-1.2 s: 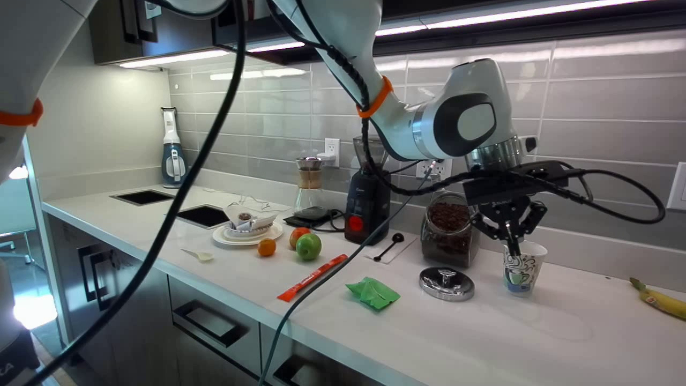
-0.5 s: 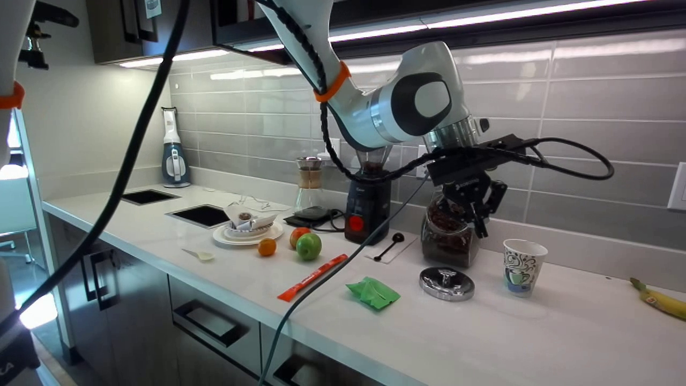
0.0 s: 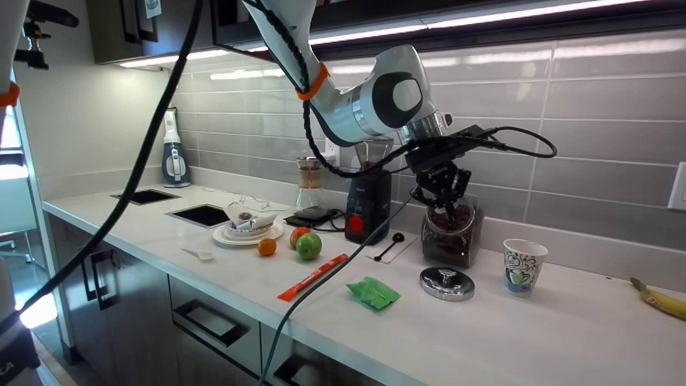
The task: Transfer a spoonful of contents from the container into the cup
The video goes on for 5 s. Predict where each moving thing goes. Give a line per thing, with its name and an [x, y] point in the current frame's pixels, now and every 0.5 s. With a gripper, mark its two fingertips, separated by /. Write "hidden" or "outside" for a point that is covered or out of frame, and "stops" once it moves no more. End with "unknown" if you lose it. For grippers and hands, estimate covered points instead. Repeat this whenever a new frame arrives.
gripper: [453, 219]/[452, 220] [455, 220]/[454, 221] [463, 225]/[462, 225] [462, 225]/[461, 226] [460, 225]/[459, 226] [460, 227]/[459, 228] [464, 222]/[459, 227] [473, 212]/[452, 230] [478, 209]/[450, 230] [473, 209]/[438, 225] [472, 206]/[432, 212]

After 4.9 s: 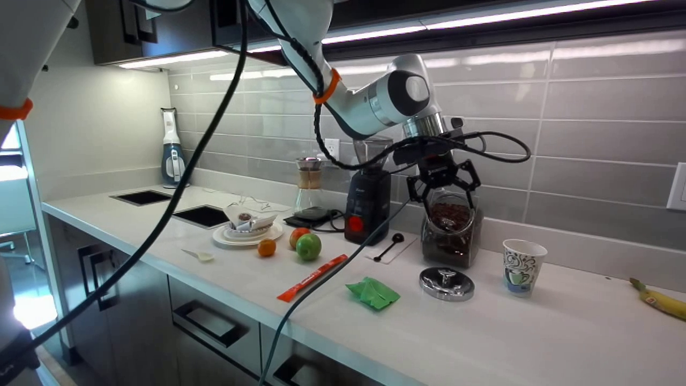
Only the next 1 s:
gripper: [472, 208]/[433, 216] [472, 199]/[431, 201] [469, 191]/[428, 192]

